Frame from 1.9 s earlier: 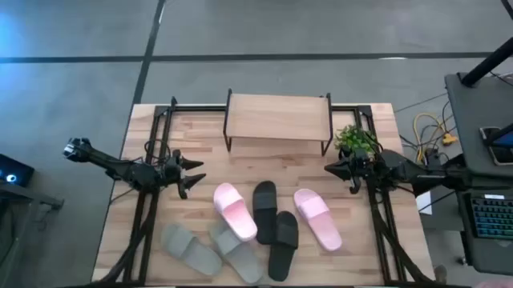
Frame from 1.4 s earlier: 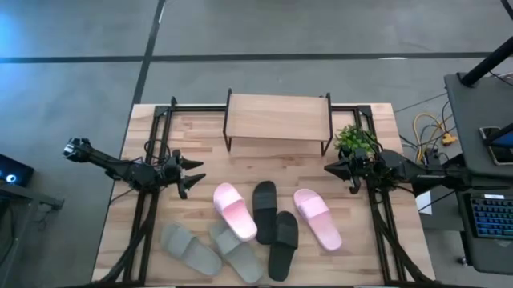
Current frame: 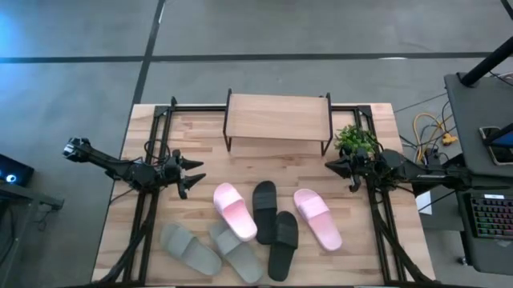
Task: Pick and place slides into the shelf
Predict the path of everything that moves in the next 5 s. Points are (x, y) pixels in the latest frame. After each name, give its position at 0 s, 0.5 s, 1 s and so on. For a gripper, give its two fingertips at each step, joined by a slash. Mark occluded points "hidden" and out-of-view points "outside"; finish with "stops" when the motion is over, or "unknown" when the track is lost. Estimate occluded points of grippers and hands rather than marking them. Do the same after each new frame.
pink slide: (317, 219) (317, 219) (317, 219) (317, 219) (317, 219) (316, 215) (308, 198) (306, 186) (305, 174) (309, 166) (309, 166)
robot's right gripper: (325, 163)/(325, 163) (334, 148)/(334, 148) (321, 180)/(321, 180) (324, 199)/(326, 193) (321, 221)/(323, 213) (320, 210)/(322, 201) (314, 182)/(314, 182) (319, 165)/(319, 165) (311, 162)/(311, 162) (315, 157)/(315, 156) (312, 162)/(313, 156)

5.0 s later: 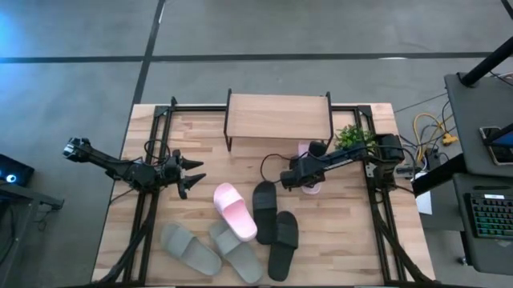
pink slide: (235, 211) (235, 211) (235, 211) (235, 211) (235, 211) (235, 211) (235, 211) (235, 211) (236, 200) (254, 182) (265, 169)
robot's left gripper: (203, 164)/(205, 174) (203, 164)/(205, 174) (203, 164)/(205, 174) (203, 164)/(205, 174) (201, 160)/(202, 165) (204, 179)/(203, 186) (203, 183)/(200, 191) stops
robot's right gripper: (312, 162)/(313, 156) (310, 167)/(313, 160) (298, 210)/(299, 200) (282, 228)/(282, 218) (255, 204)/(256, 194) (241, 205)/(239, 196) (233, 202)/(232, 194) (236, 201)/(235, 196) (234, 187)/(234, 187) (257, 165)/(257, 164) (269, 156)/(269, 155)

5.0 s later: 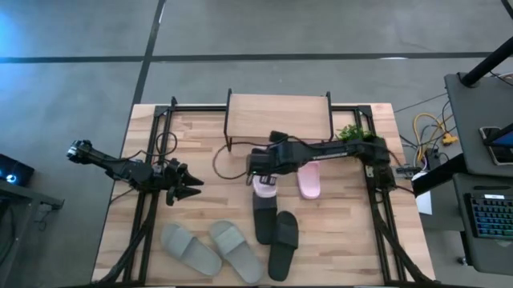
pink slide: (265, 169) (275, 167) (279, 166) (282, 164) (286, 162) stops
robot's right gripper: (269, 156)/(269, 155) (280, 154)/(280, 154) (292, 149)/(292, 148) (291, 148)/(291, 147) (294, 153)/(295, 147) (293, 179)/(295, 172) (288, 210)/(289, 202) (302, 213)/(304, 208) (305, 207)/(305, 207) (317, 199)/(317, 199) (317, 187)/(317, 187)

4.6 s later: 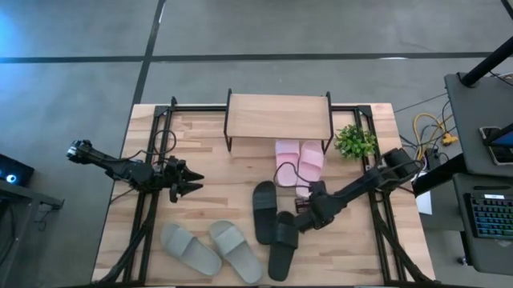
pink slide: (310, 170) (309, 168) (309, 167) (309, 167) (309, 167) (307, 167) (306, 166) (306, 166) (307, 162) (309, 158) (309, 158)
robot's right gripper: (317, 197)/(317, 197) (320, 184)/(320, 184) (326, 178)/(326, 178) (329, 167)/(329, 167) (327, 161)/(327, 161) (321, 158)/(321, 158) (321, 175)/(321, 175) (300, 201)/(300, 201) (306, 194)/(306, 194) (305, 186)/(305, 186) (304, 199)/(304, 199)

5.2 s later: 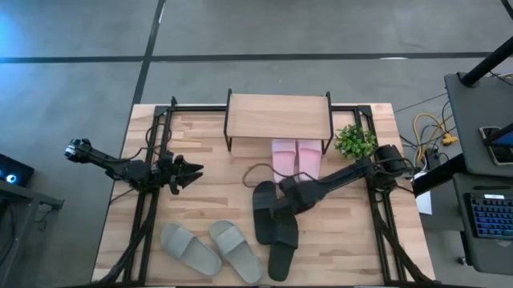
black slide: (283, 246) (283, 246) (283, 246) (283, 246) (283, 246) (283, 246) (283, 246) (283, 246) (283, 246) (283, 244) (281, 233)
robot's right gripper: (288, 200)/(288, 200) (267, 174)/(267, 174) (277, 166)/(277, 166) (270, 169)/(270, 169) (262, 191)/(262, 191) (295, 233)/(297, 229) (295, 245)/(300, 234) (291, 247)/(296, 235) (286, 247)/(291, 235) (286, 237)/(290, 229) (286, 227)/(287, 226)

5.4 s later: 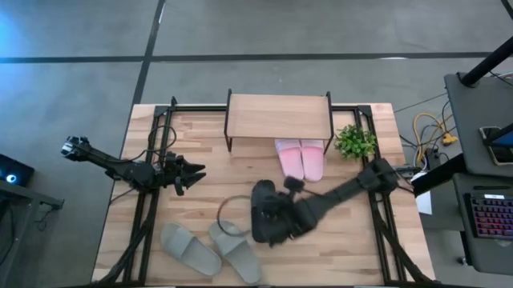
black slide: (274, 212) (260, 174) (265, 167) (266, 167) (266, 167) (266, 166) (266, 164) (265, 154) stops
robot's right gripper: (274, 196)/(275, 196) (261, 158)/(261, 157) (267, 154)/(267, 153) (266, 158)/(269, 151) (270, 171)/(273, 162) (273, 189)/(274, 187) (269, 187)/(269, 187) (265, 175)/(265, 175) (270, 197)/(270, 197) (268, 207)/(269, 197) (264, 201)/(264, 190)

